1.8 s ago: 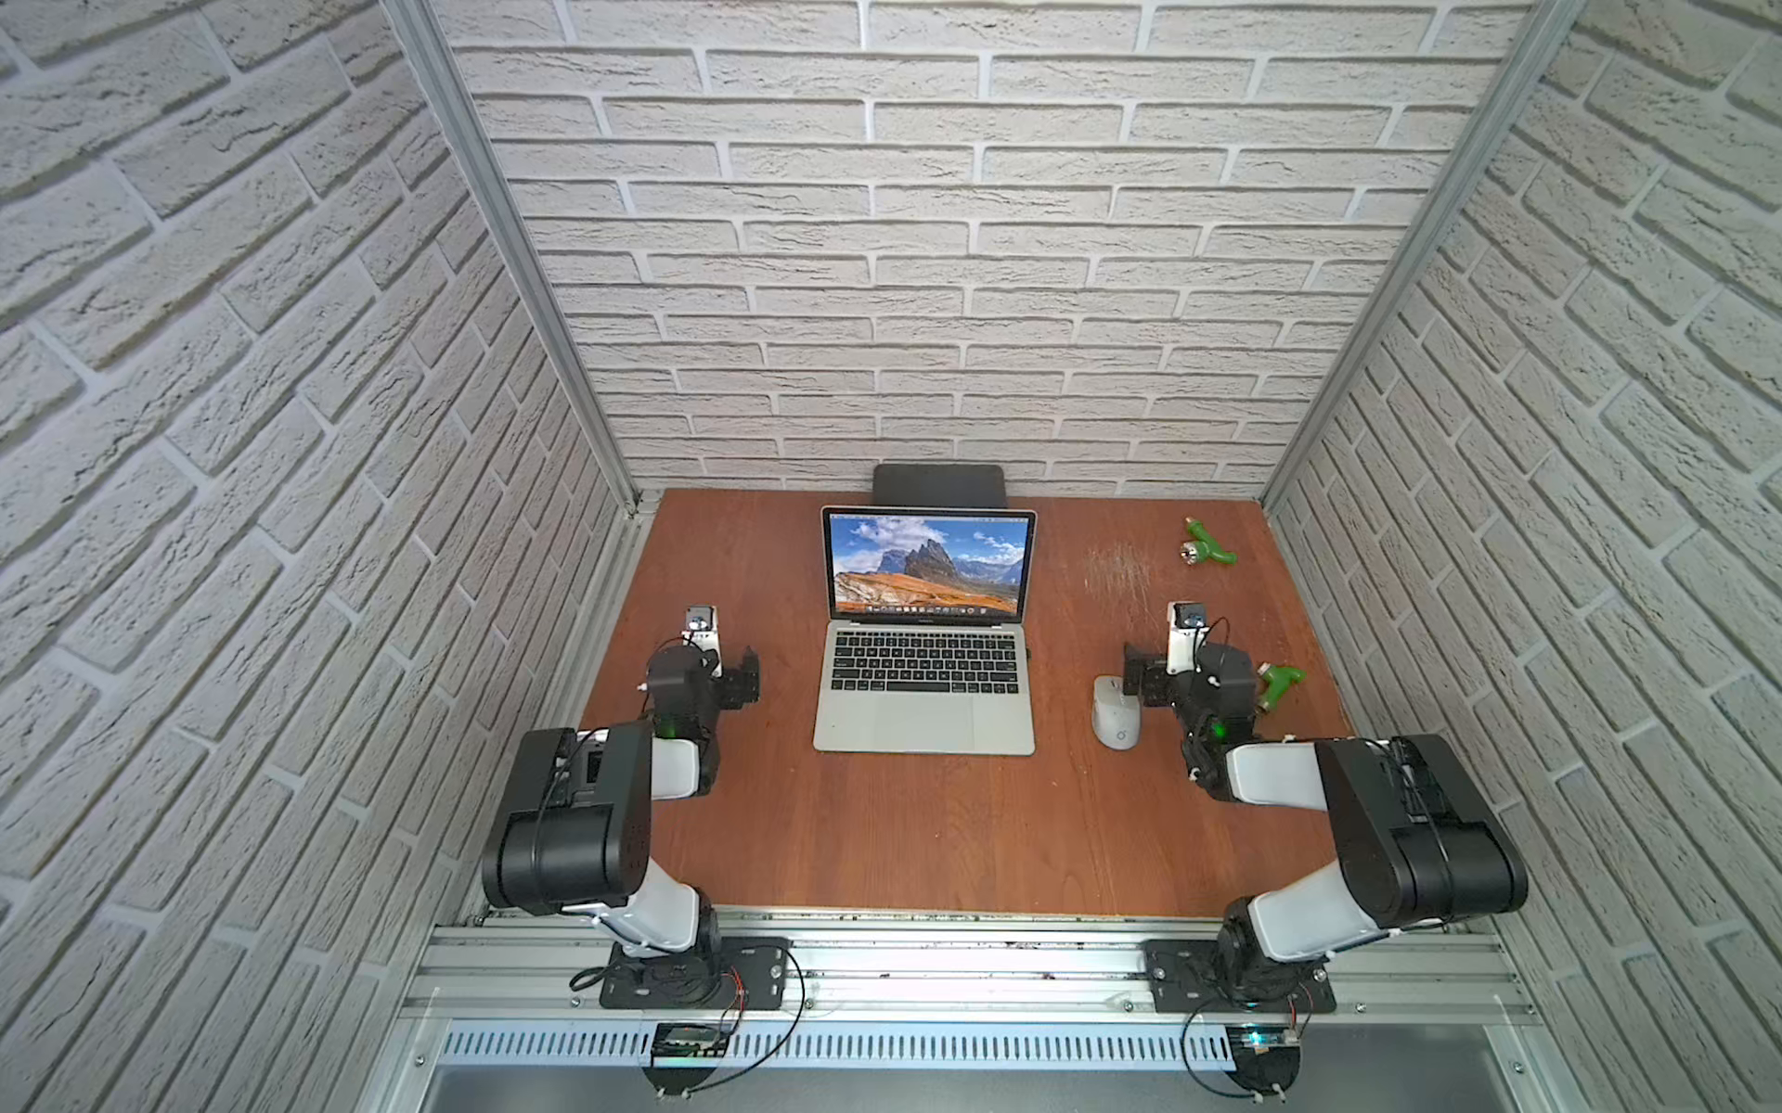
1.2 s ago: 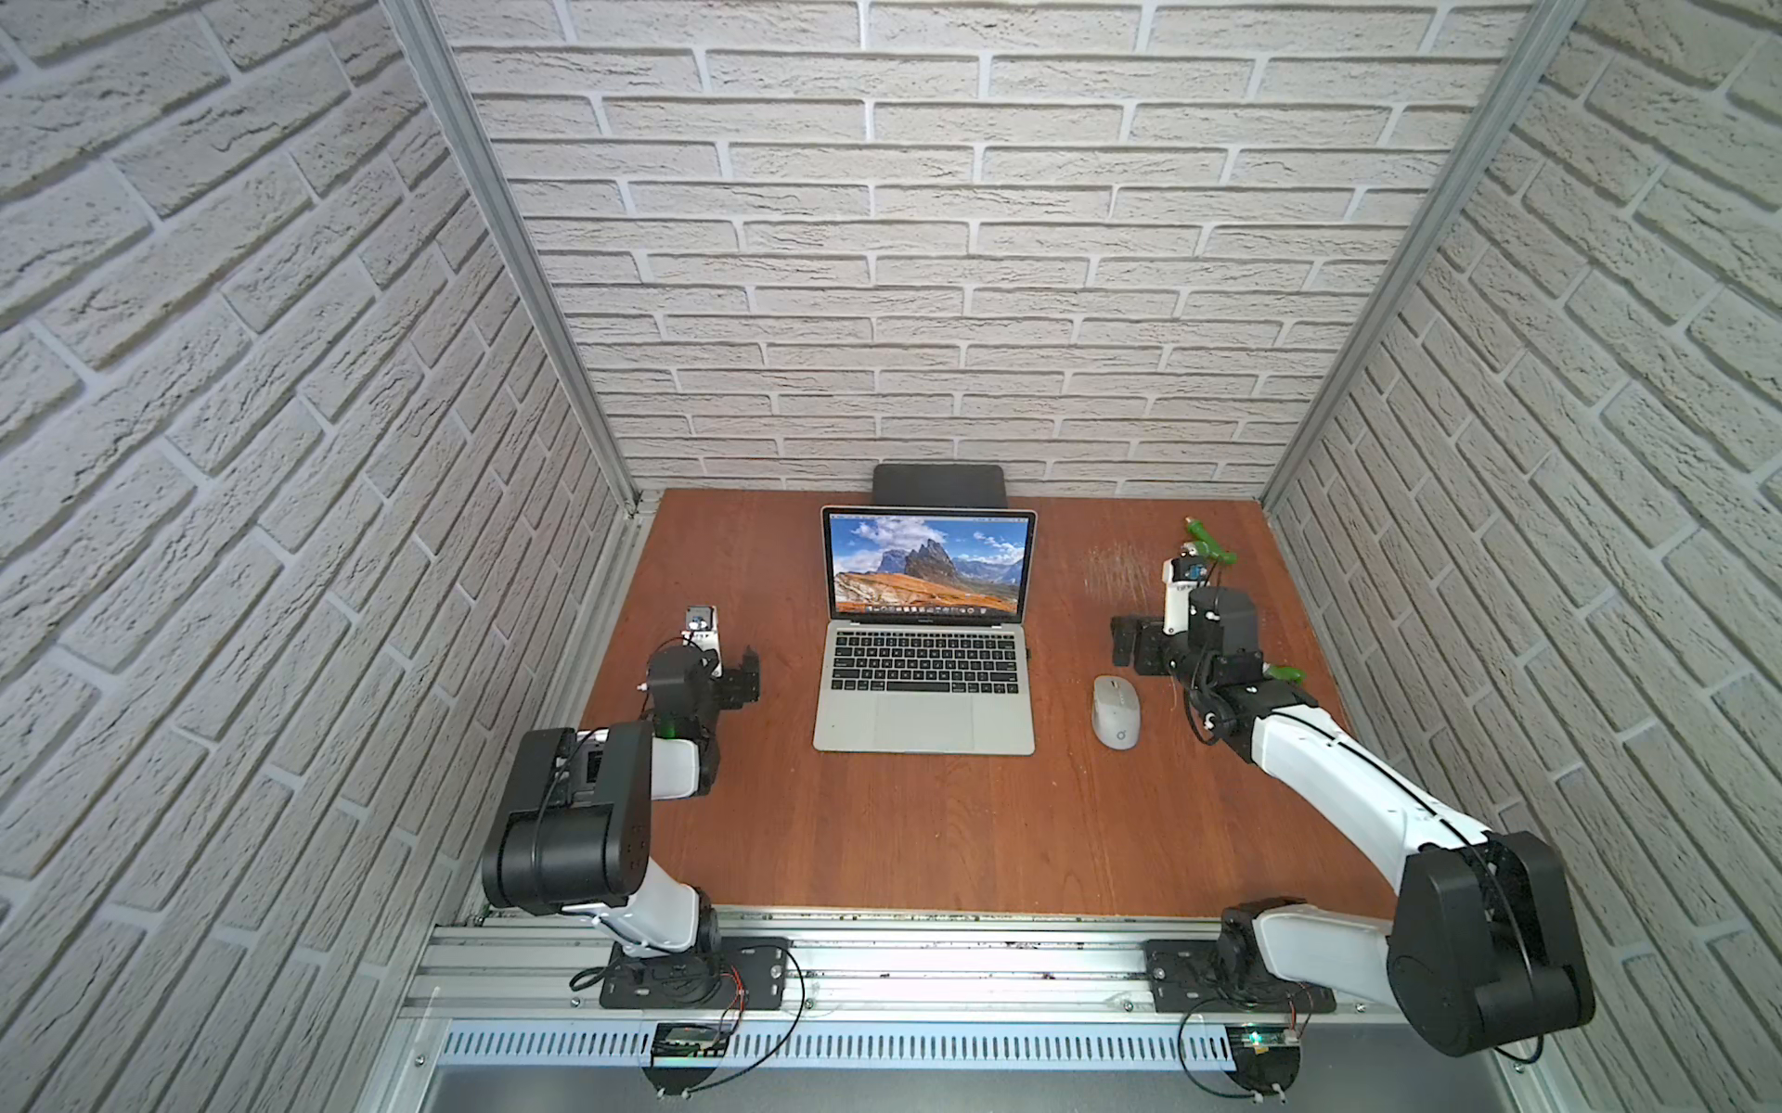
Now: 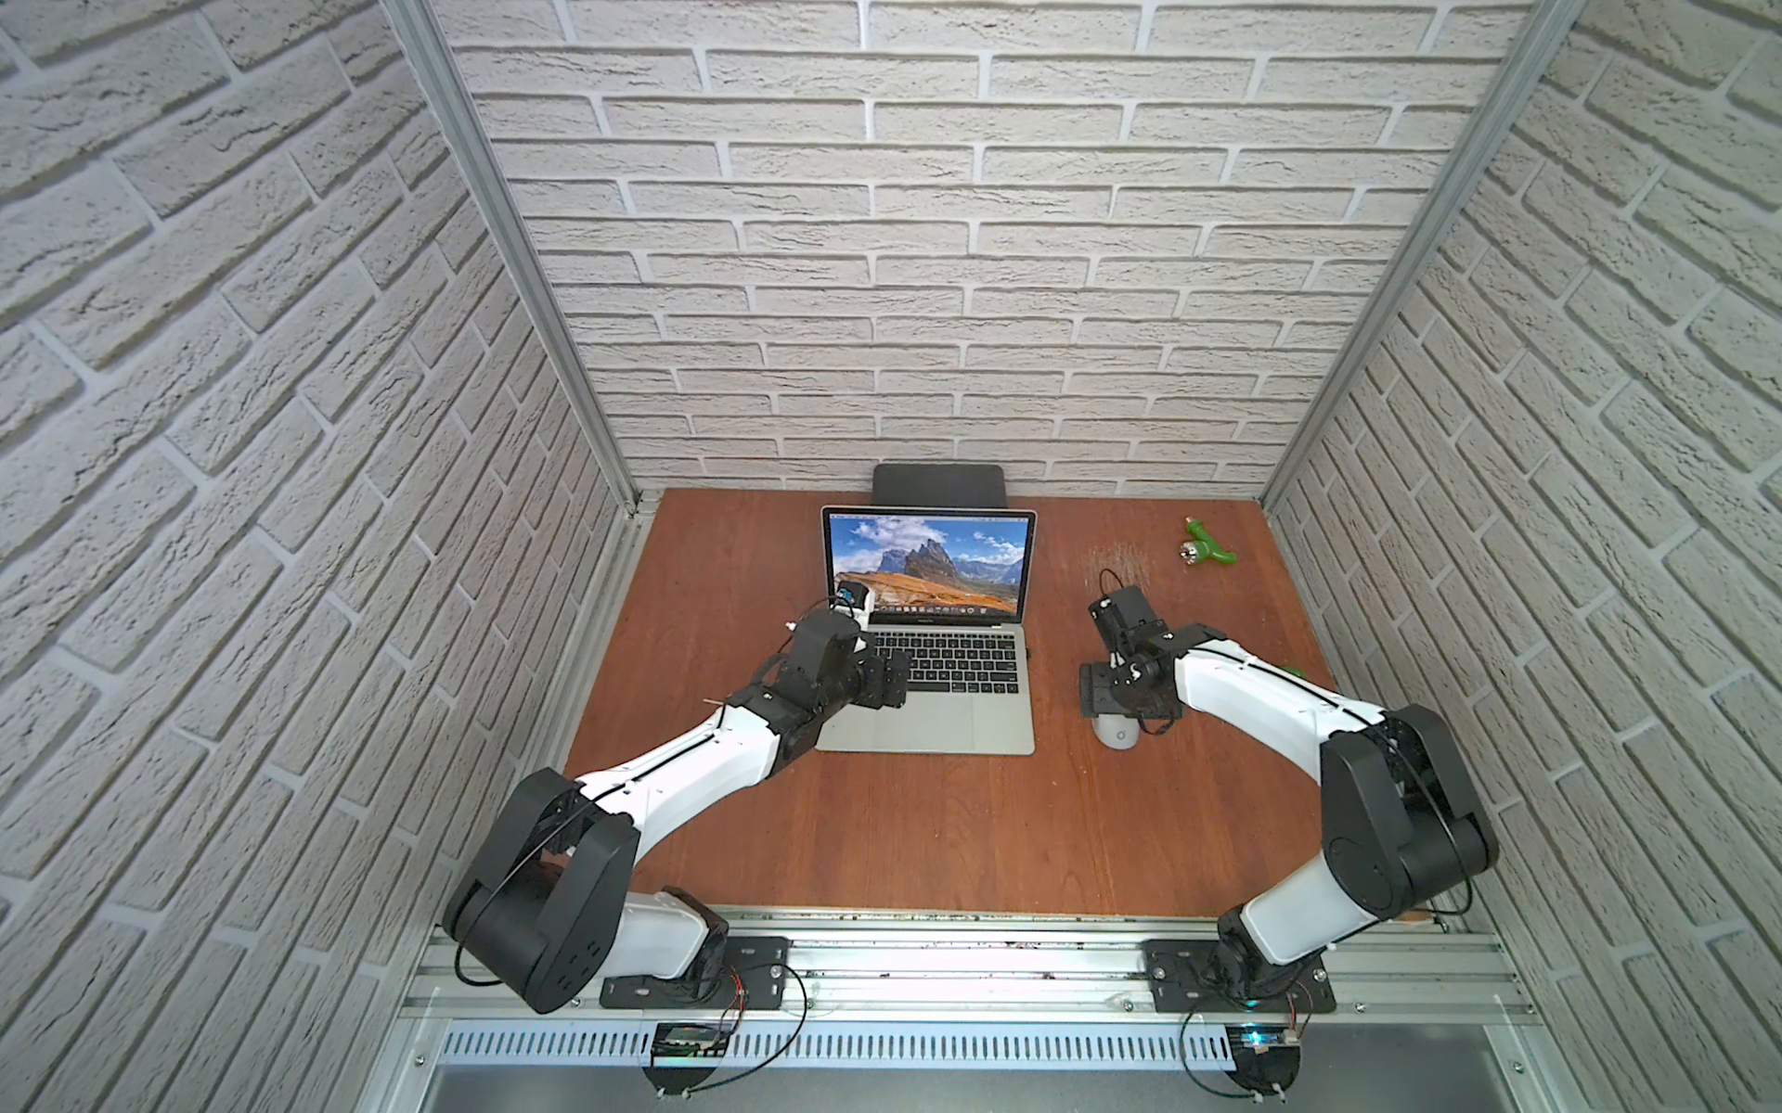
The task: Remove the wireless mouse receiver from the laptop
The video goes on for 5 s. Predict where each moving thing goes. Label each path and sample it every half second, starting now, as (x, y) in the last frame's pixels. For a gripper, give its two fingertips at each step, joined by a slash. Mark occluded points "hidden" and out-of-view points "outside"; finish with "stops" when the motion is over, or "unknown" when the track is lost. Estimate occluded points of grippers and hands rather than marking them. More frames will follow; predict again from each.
white wireless mouse: (1117, 712) (1111, 712) (1036, 664) (980, 653) (968, 684) (976, 682) (977, 669) (972, 668) (965, 674) (963, 686) (961, 702)
robot's left gripper: (844, 647)/(907, 659) (842, 650)/(906, 661) (838, 651)/(901, 669) (879, 626)/(925, 682) (969, 637)/(992, 713) (975, 641)/(990, 692) (967, 629)/(986, 686) (959, 646)/(977, 705) (959, 660)/(974, 713) (962, 668)/(975, 726) (982, 662)/(983, 725)
robot's right gripper: (1091, 700)/(1147, 702) (1085, 713)/(1137, 716) (1069, 706)/(1111, 705) (972, 659)/(980, 659) (962, 695)/(966, 697) (971, 682)/(974, 684) (971, 667)/(976, 671) (972, 676)/(971, 682) (972, 675)/(965, 682) (972, 686)/(963, 692) (969, 716)/(960, 719)

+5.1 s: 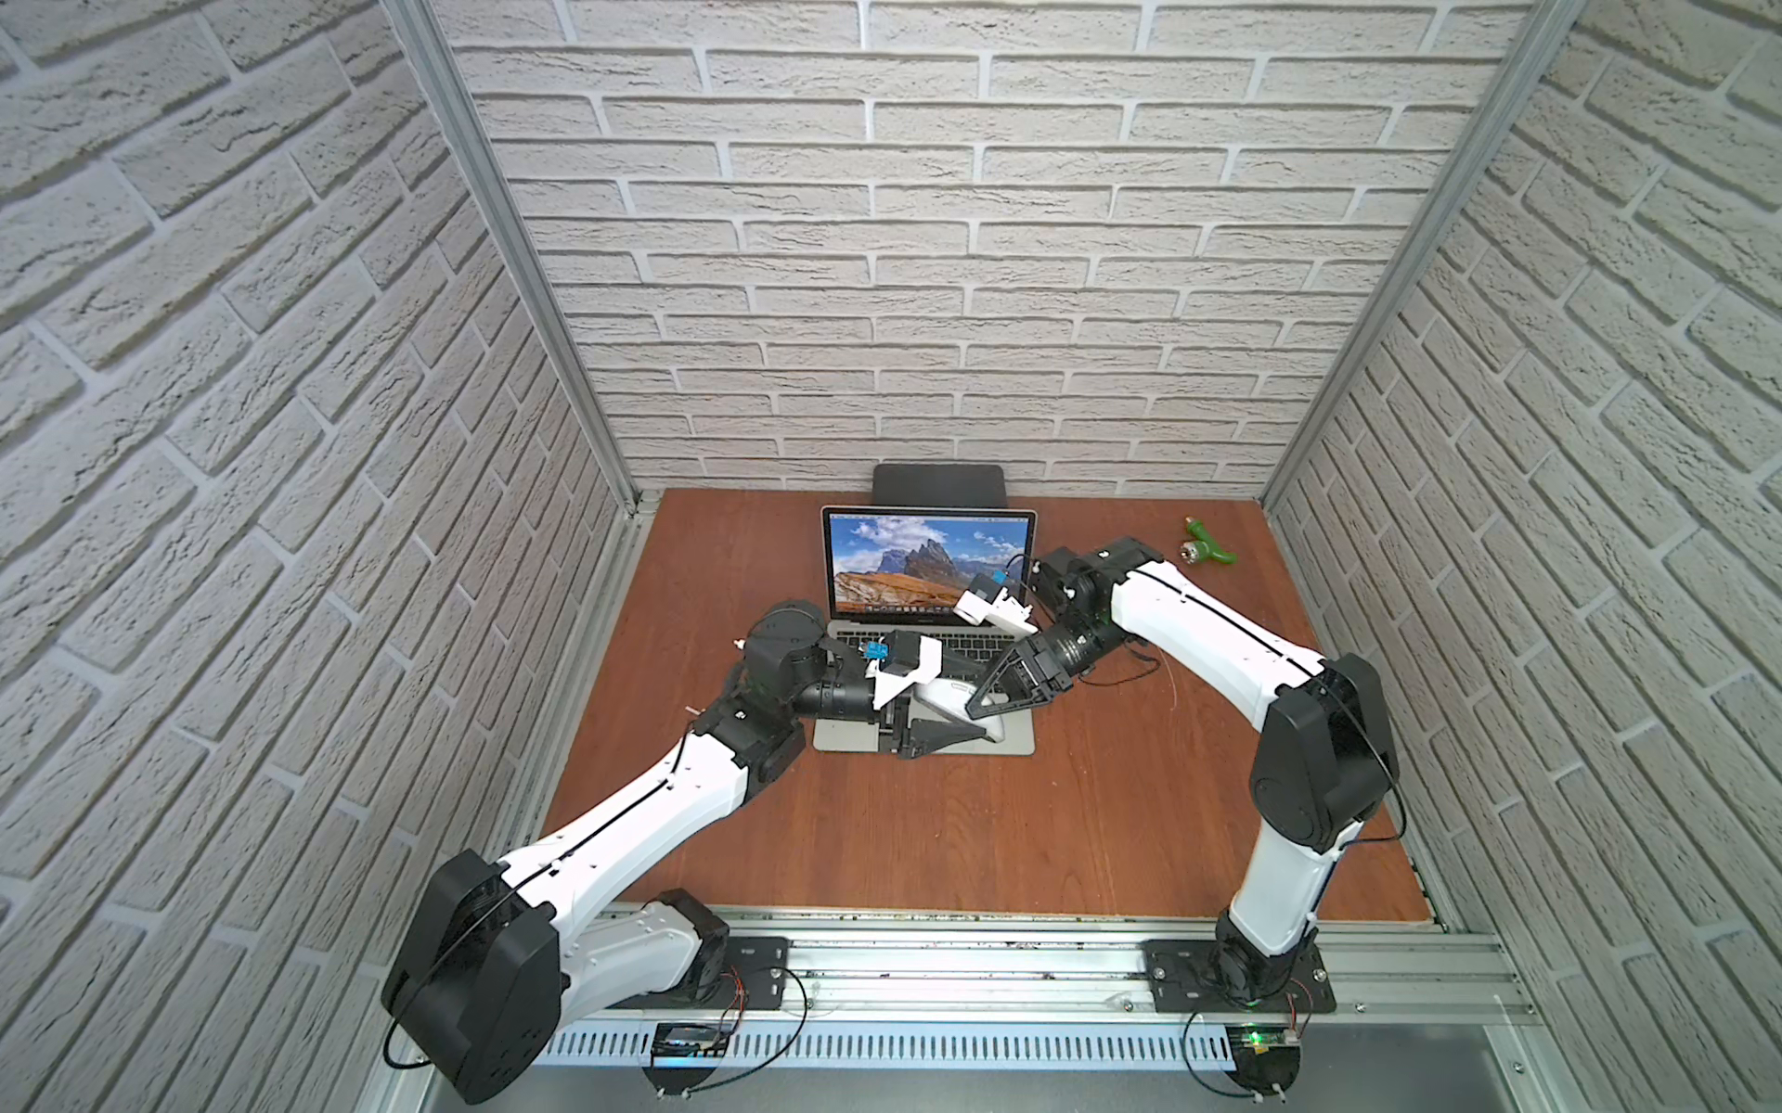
white wireless mouse: (961, 707) (963, 704) (949, 689) (913, 704) (893, 753) (896, 767) stops
robot's left gripper: (983, 670)/(982, 732) (981, 687)/(979, 725) (964, 676)/(967, 711) (908, 693)/(923, 702) (888, 762)/(904, 752) (893, 779)/(909, 767) (898, 780)/(914, 769) (898, 780)/(915, 770) (898, 782)/(915, 772) (882, 781)/(917, 759) (827, 772)/(871, 740)
robot's right gripper: (972, 712)/(962, 714) (982, 710)/(971, 715) (999, 691)/(1000, 685) (1065, 644)/(1092, 602) (1062, 668)/(1065, 628) (1049, 678)/(1048, 642) (1033, 670)/(1031, 636) (1031, 669)/(1029, 645) stops

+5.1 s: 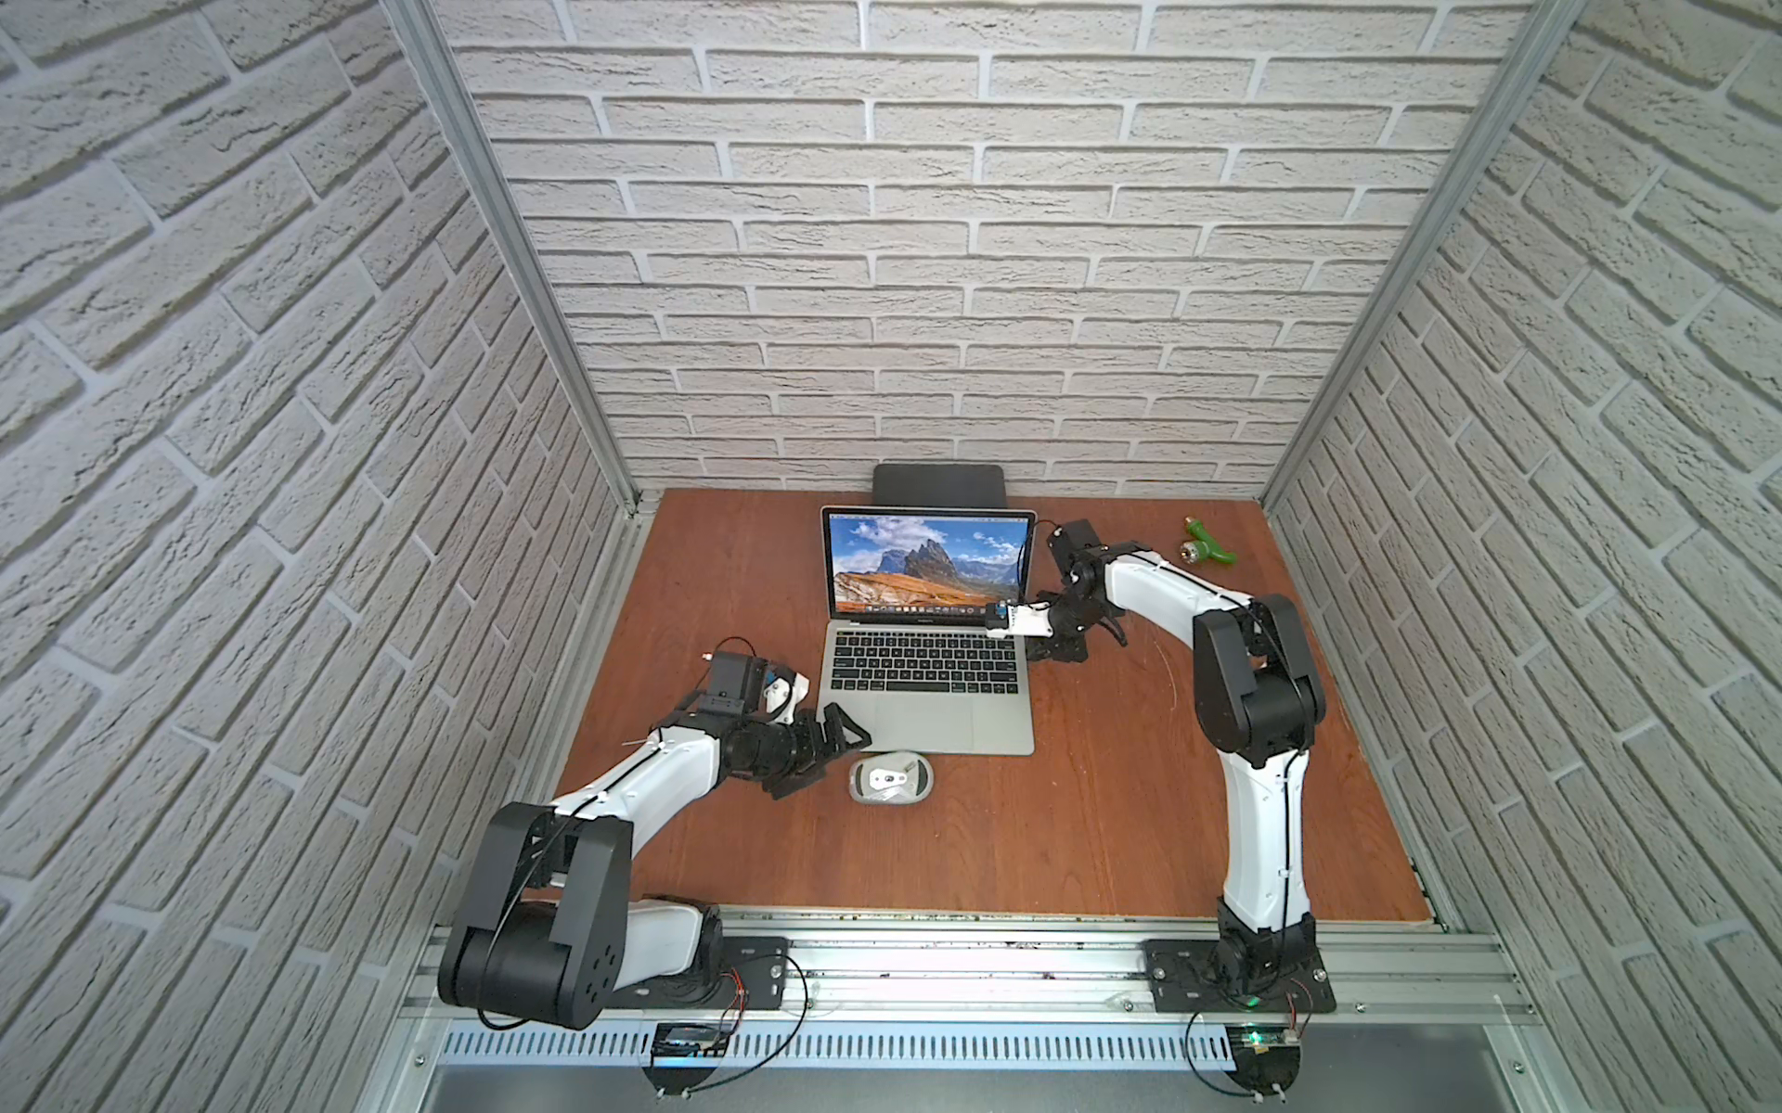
robot's left gripper: (825, 773)/(869, 741) (825, 725)/(867, 700) (836, 680)/(873, 661) (866, 628)/(882, 617) (921, 642)/(930, 630) (958, 666)/(965, 654) (972, 684)/(979, 673) stops
robot's right gripper: (1030, 659)/(1030, 651) (1037, 658)/(1037, 650) (1060, 654)/(1059, 646) (1027, 630)/(1027, 621) (997, 672)/(998, 662) stops

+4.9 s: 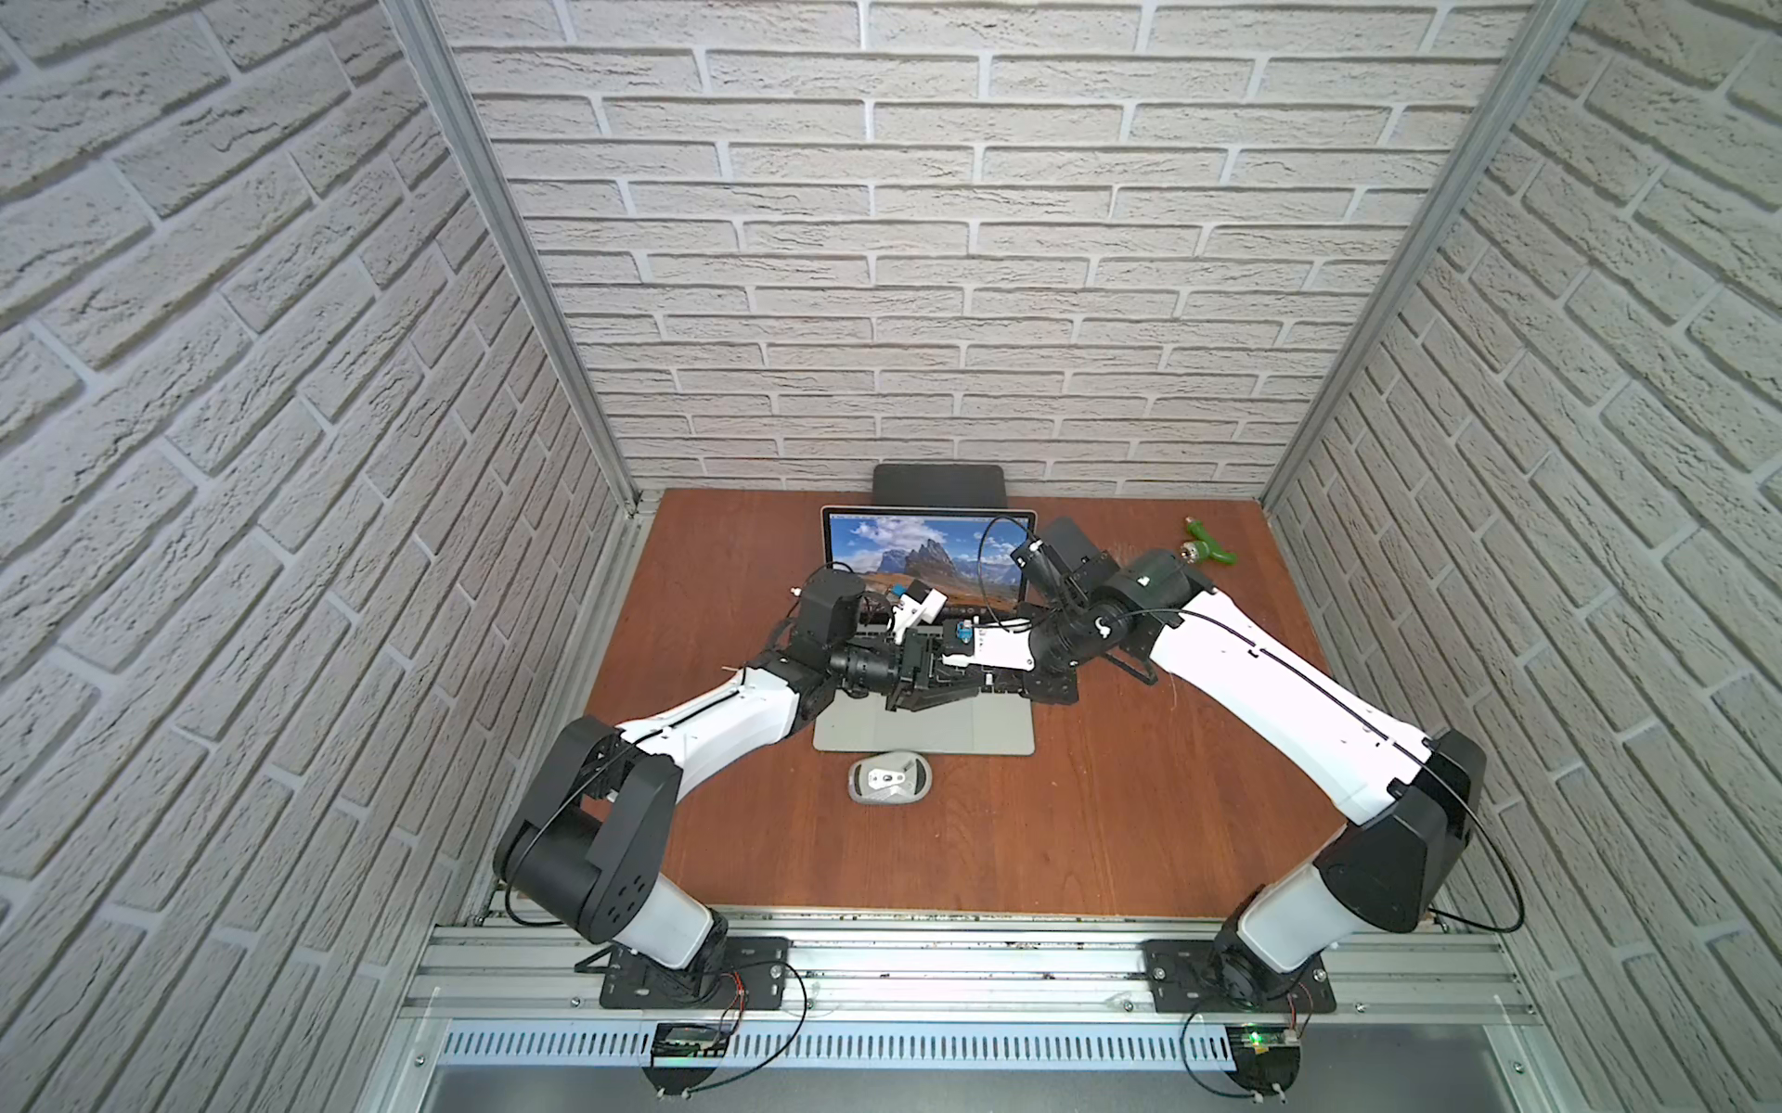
robot's left gripper: (976, 690)/(983, 680) (981, 684)/(987, 677) (983, 681)/(985, 678) (985, 678)/(987, 676) (985, 627)/(986, 626) (995, 599)/(995, 599) stops
robot's right gripper: (1000, 686)/(999, 675) (995, 687)/(994, 676) (994, 684)/(994, 673) (997, 692)/(997, 662) (1106, 534)/(1157, 522) (1030, 580)/(1040, 590) (1003, 601)/(1004, 602) stops

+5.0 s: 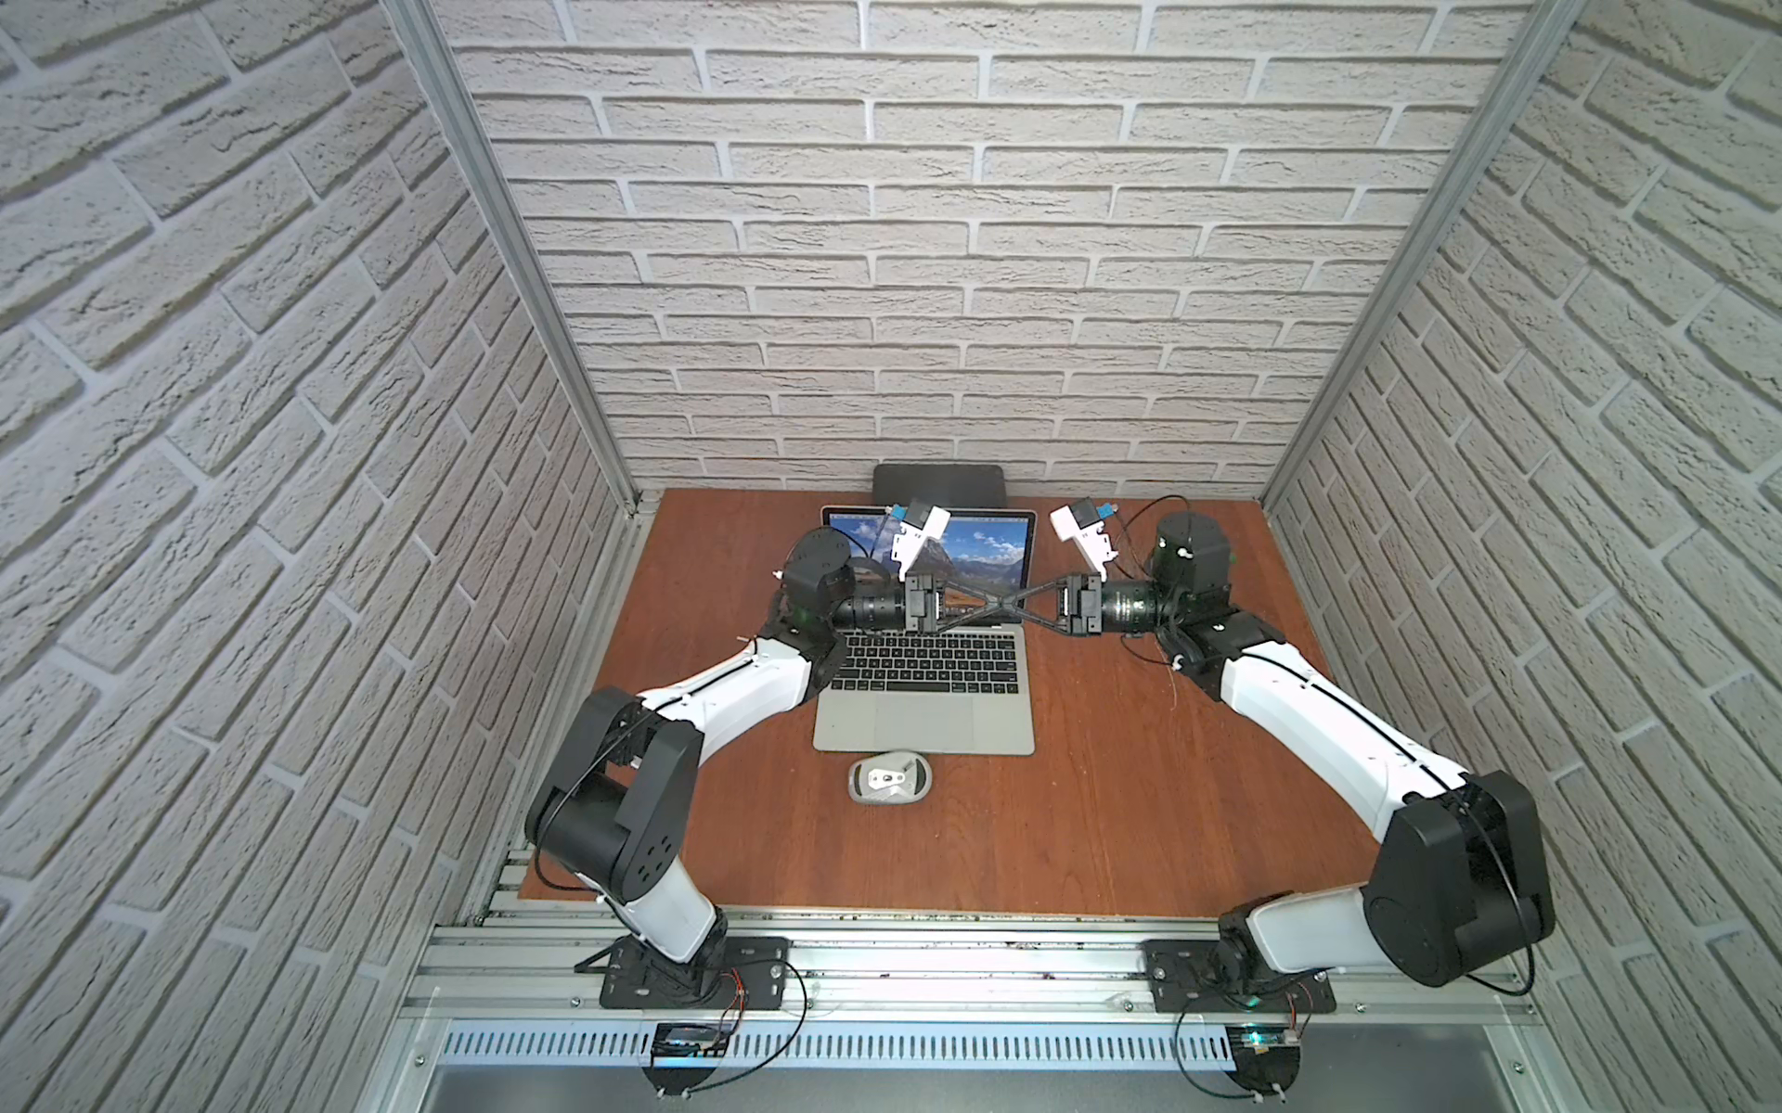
small USB receiver: (1002, 604) (1002, 601) (1002, 602) (1002, 609) (958, 659) (918, 717) (888, 760) (891, 765) (891, 771) (891, 771) hidden
robot's left gripper: (997, 602)/(997, 602) (997, 601)/(998, 601) (999, 601)/(999, 601) (984, 594)/(990, 594) (833, 649)/(853, 632) (829, 752)/(852, 729) (844, 778)/(866, 757) (847, 787)/(868, 767) (857, 791)/(879, 774) (873, 780)/(888, 769) (880, 768)/(893, 759)
robot's right gripper: (1001, 605)/(1002, 605) (1001, 602)/(1001, 602) (1001, 598)/(1001, 599) (1002, 601)/(1002, 601) (967, 655)/(968, 654) (900, 762)/(902, 762) (892, 760)/(894, 760) (896, 766)/(898, 766) (898, 771)/(901, 771) (899, 769)/(902, 769) (939, 719)/(941, 717)

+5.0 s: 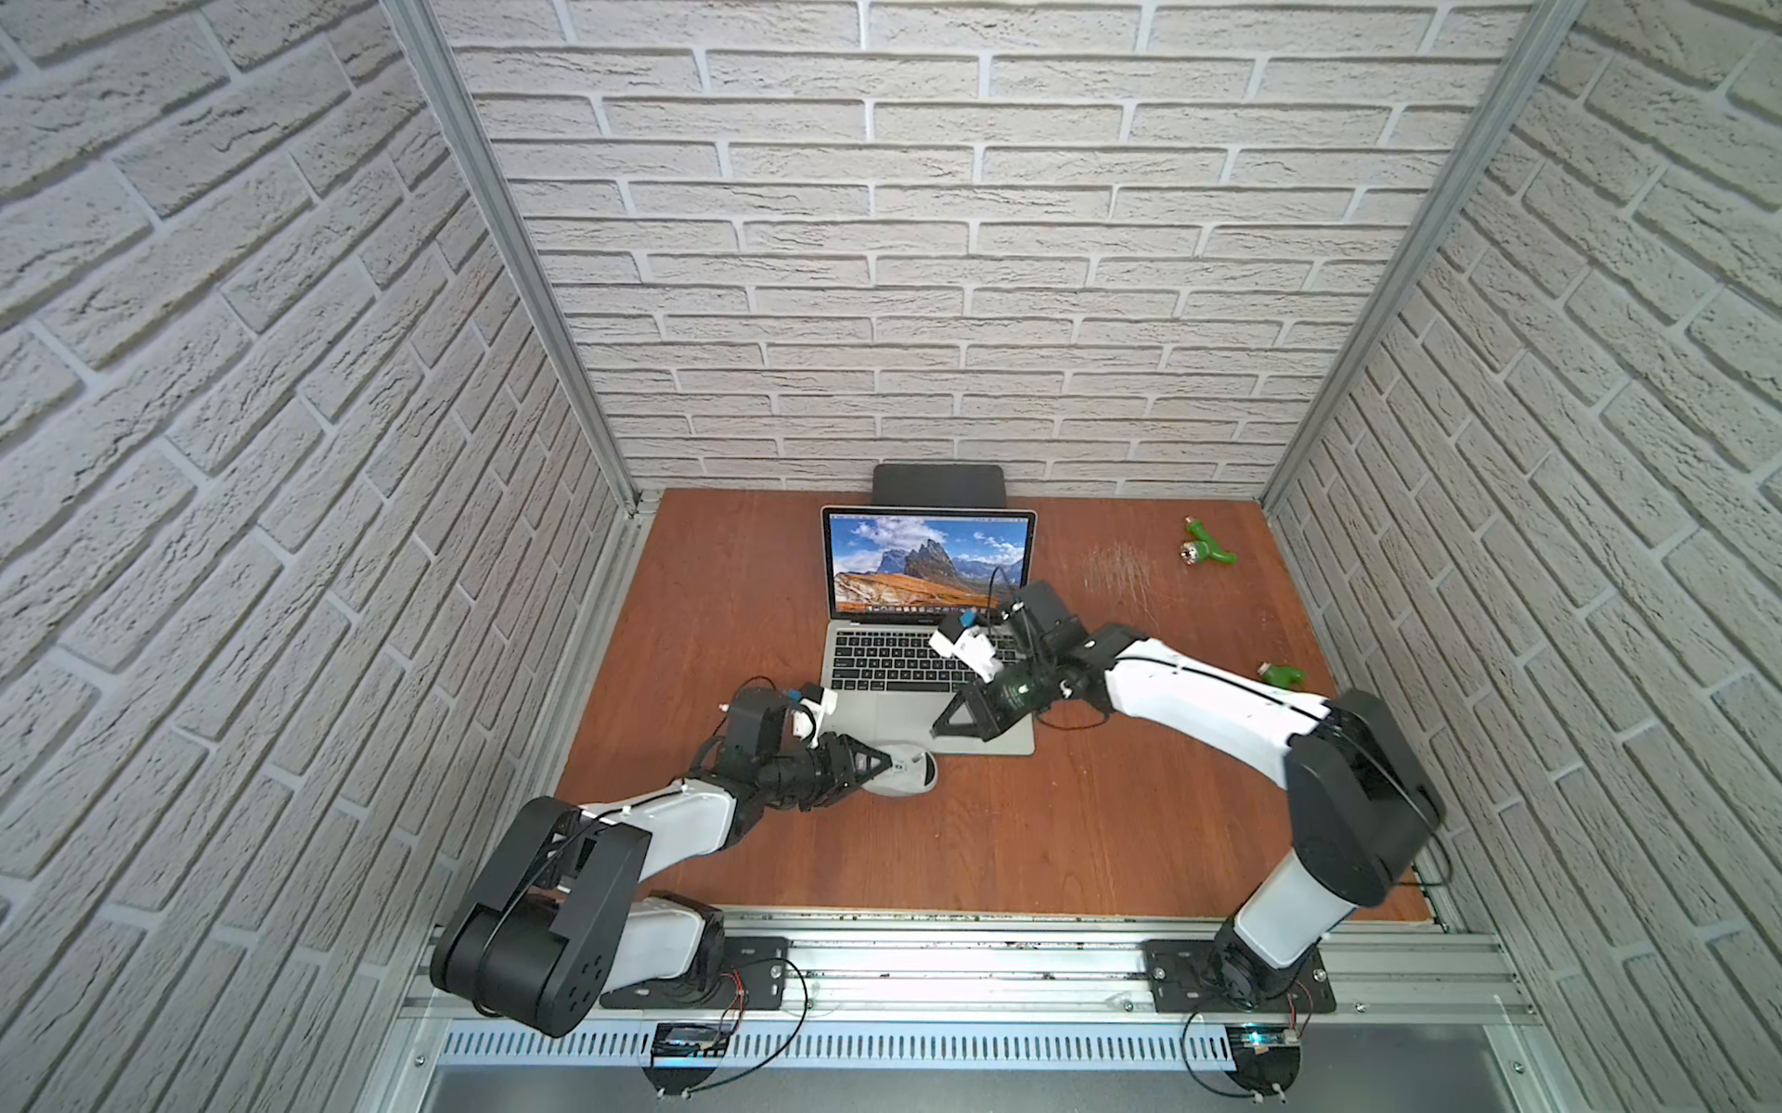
white wireless mouse: (894, 768) (933, 752) (949, 788) (944, 777) (941, 771) (941, 768) stops
robot's left gripper: (877, 773)/(889, 764) (917, 748)/(926, 739) (934, 783)/(941, 776) (925, 767)/(932, 759) (923, 762)/(930, 755) stops
robot's right gripper: (936, 732)/(938, 730) (977, 745)/(977, 740) (963, 757)/(962, 752) stops

